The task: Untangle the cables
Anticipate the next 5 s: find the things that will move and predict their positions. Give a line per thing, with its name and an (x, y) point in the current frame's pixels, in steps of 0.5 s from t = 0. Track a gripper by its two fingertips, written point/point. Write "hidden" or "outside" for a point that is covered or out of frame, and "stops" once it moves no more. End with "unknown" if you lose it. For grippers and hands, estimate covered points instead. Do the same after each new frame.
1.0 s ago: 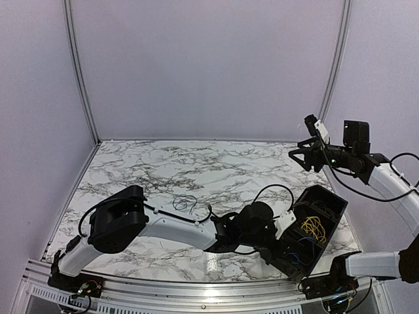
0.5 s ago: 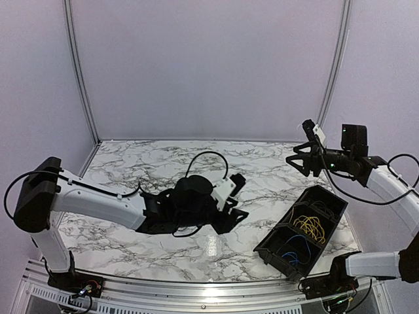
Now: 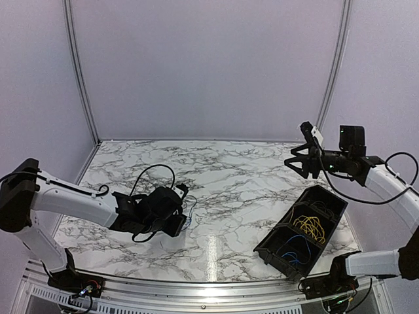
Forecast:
thin blue cable: (187, 211) (187, 212) (194, 195) (206, 177) (210, 172) (209, 171) (208, 159) (207, 157) (214, 169) (230, 179) (246, 189)
robot's left gripper: (171, 213)/(185, 221) (170, 215)/(179, 223) (186, 188)/(186, 188) (197, 156)/(197, 156) (203, 162)/(203, 162) (203, 158)/(203, 158) (190, 140)/(190, 140) (188, 140)/(188, 140) (201, 154)/(201, 154) (198, 153)/(205, 157) (170, 145)/(191, 154)
robot's right gripper: (285, 162)/(292, 152) (285, 166)/(291, 155) (283, 164)/(287, 154) (246, 147)/(247, 136) (214, 161)/(214, 148) (213, 167)/(223, 157) (229, 170)/(240, 162) (234, 158)/(239, 148) (220, 176)/(220, 162) (219, 173)/(219, 173) (256, 155)/(256, 155)

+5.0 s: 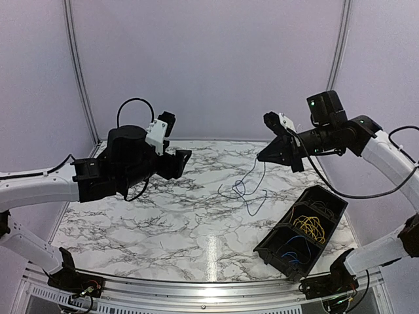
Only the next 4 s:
thin blue cable: (247, 190) (279, 232) (286, 248) (289, 241) (291, 239) (291, 247) (292, 253) (292, 251) (293, 249)
robot's left gripper: (168, 144)/(190, 153) (162, 147)/(181, 152) (166, 152)/(184, 157) (169, 154)/(187, 159) (171, 155)/(188, 160) (171, 156)/(189, 160) (173, 157)/(190, 162) (174, 158)/(191, 163) (169, 154)/(187, 159)
robot's right gripper: (258, 158)/(258, 158) (291, 200)/(291, 200) (302, 227)/(302, 227) (309, 217)/(309, 217) (317, 215)/(317, 215) (313, 230)/(313, 230) (297, 240)/(297, 240) (298, 237)/(295, 226) (297, 181)/(305, 153)

